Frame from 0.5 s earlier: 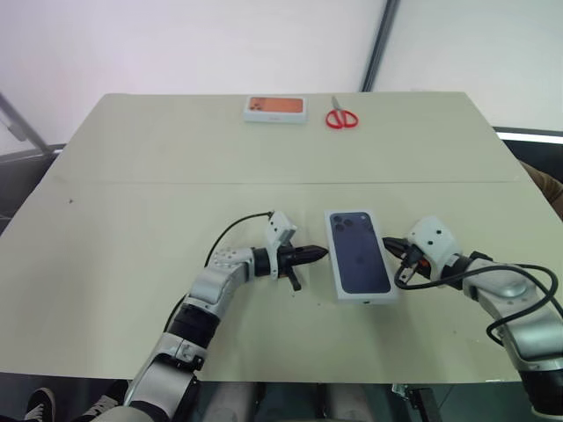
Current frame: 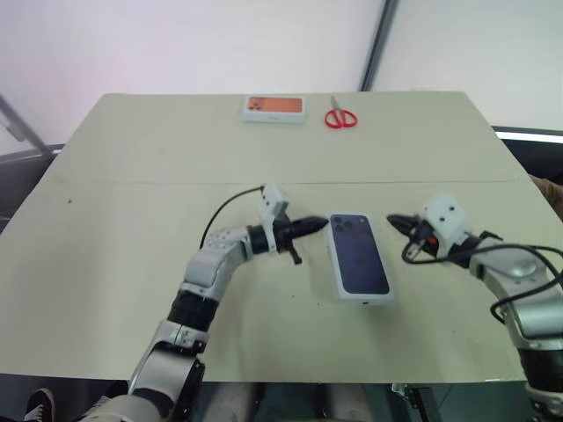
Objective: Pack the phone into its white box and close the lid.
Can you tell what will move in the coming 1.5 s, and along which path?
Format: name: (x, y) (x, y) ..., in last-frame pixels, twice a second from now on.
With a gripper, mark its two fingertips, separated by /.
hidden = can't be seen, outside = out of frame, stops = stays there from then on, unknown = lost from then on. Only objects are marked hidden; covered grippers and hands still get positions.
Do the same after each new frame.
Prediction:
left gripper: (329, 222)/(327, 220) (350, 235)/(345, 228) (300, 250)/(288, 233) (242, 230)/(223, 207)
right gripper: (387, 219)/(388, 216) (357, 236)/(360, 229) (353, 261)/(363, 239) (356, 262)/(372, 226)

